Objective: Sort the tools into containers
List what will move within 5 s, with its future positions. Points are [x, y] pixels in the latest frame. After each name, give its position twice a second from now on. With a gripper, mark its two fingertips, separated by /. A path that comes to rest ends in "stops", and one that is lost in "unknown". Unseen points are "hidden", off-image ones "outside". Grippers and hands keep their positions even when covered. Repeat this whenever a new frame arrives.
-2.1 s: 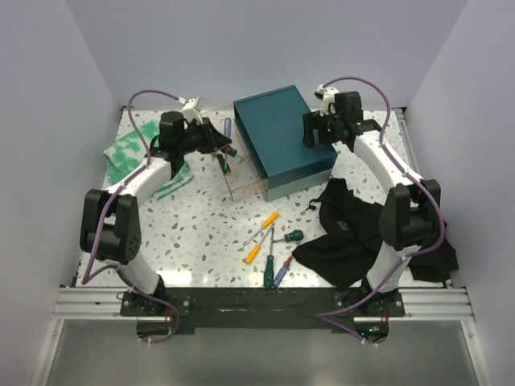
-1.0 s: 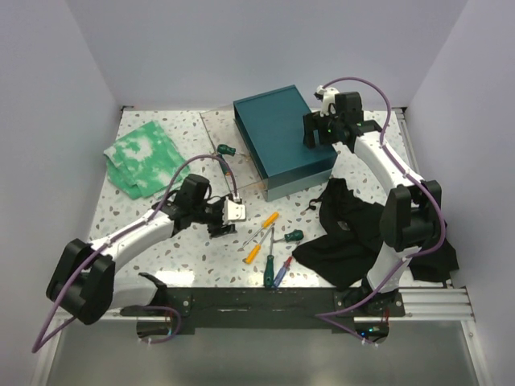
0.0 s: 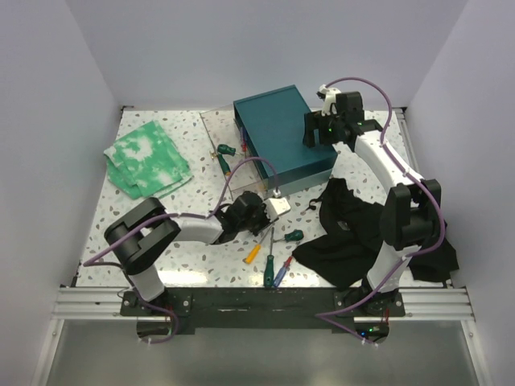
orange screwdriver 1: hidden [270, 201] [233, 115] [240, 164] stops
orange screwdriver 2: [257, 247] [257, 247] [257, 247] [257, 247] [257, 247] [257, 247] [257, 246] [256, 232] [228, 159] [231, 152] [232, 163]
robot's left gripper: [267, 217]/[270, 222] [273, 201]/[273, 202] [237, 113]/[237, 113] [227, 129]/[241, 126] [252, 206]/[257, 216] [245, 235]/[251, 245] [248, 248]/[254, 256] [250, 240]/[251, 241] [224, 148]/[225, 148] [223, 145]/[234, 139] [268, 161]/[278, 173]
robot's right gripper: [303, 141]/[325, 136] [303, 141]/[325, 136] [306, 132]/[328, 125] [307, 124]/[330, 117] [315, 138]/[338, 130] [323, 143]/[348, 134] [331, 147]/[356, 139] [334, 148]/[359, 141] [333, 148]/[359, 142] stops

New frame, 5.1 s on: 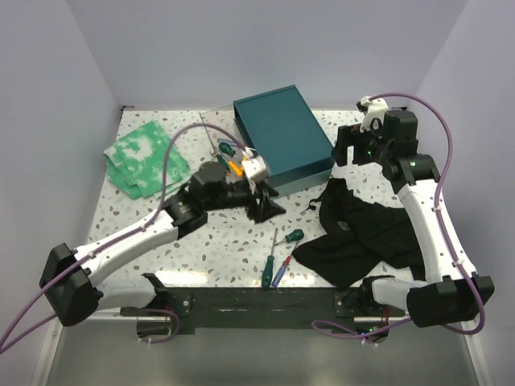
long green screwdriver: [270, 263] [270, 263] [268, 264] [262, 266] [257, 258] [252, 201] [246, 153] hidden [246, 141] stops
robot's left gripper: [278, 194]/[285, 209] [273, 252]/[277, 262] [267, 254]/[272, 262] [260, 257]/[268, 267] [258, 258]/[259, 260] [271, 188]/[273, 191] [236, 135]/[244, 133] [281, 157]/[292, 164] [292, 224]/[300, 237] [291, 229]/[300, 240] [298, 214]/[303, 221]
robot's right gripper: [333, 152]/[358, 145] [333, 155]/[358, 149] [333, 159]/[358, 153] [333, 160]/[357, 154] [335, 159]/[359, 153] [335, 159]/[360, 154] [336, 153]/[361, 150] [339, 158]/[363, 156] [340, 159]/[365, 156] [345, 160]/[370, 158] [349, 159]/[374, 158]

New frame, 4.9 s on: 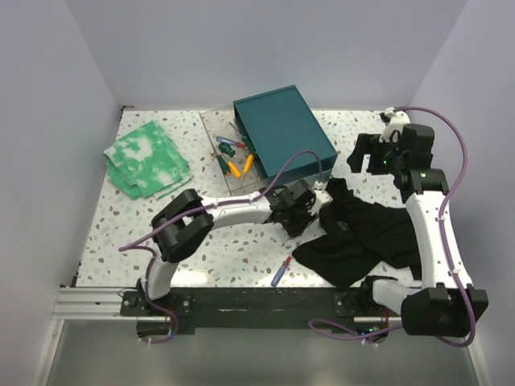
orange screwdriver 1: [246, 168] [246, 168] [251, 177] hidden [254, 183] stops
stubby green screwdriver 1: hidden [240, 123] [244, 160] [243, 162] [242, 164] [242, 164] [242, 164] [242, 164] [244, 163] stops
blue and red screwdriver 2: [283, 269] [283, 269] [283, 269] [283, 269] [284, 268] [284, 264] [263, 227] [251, 147] [246, 157] [257, 186] [257, 186]
robot's left gripper: [295, 225]/[301, 232] [247, 128]/[254, 129] [234, 137]/[250, 135] [283, 228]/[286, 246] [276, 262]/[279, 279] [291, 260]/[293, 266] [275, 231]/[276, 234] [232, 118]/[236, 119] [224, 126]/[240, 124] [193, 146]/[193, 146] [207, 155]/[207, 155]
robot's right gripper: [349, 159]/[374, 158] [349, 159]/[374, 158] [349, 159]/[374, 159] [349, 160]/[373, 160] [347, 161]/[371, 161] [347, 160]/[371, 161] [348, 160]/[372, 160] [346, 146]/[370, 148] [346, 140]/[369, 142] [338, 132]/[359, 133] [322, 122]/[342, 121]

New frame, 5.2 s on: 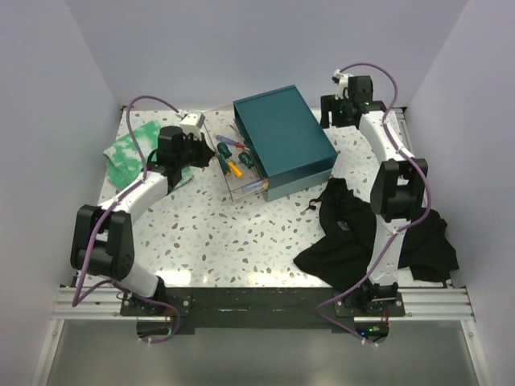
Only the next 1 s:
clear plastic drawer: [237, 151] [258, 145] [269, 142]
robot's left gripper: [214, 153]/[214, 153] [231, 143]/[231, 143] [248, 137]/[248, 137]

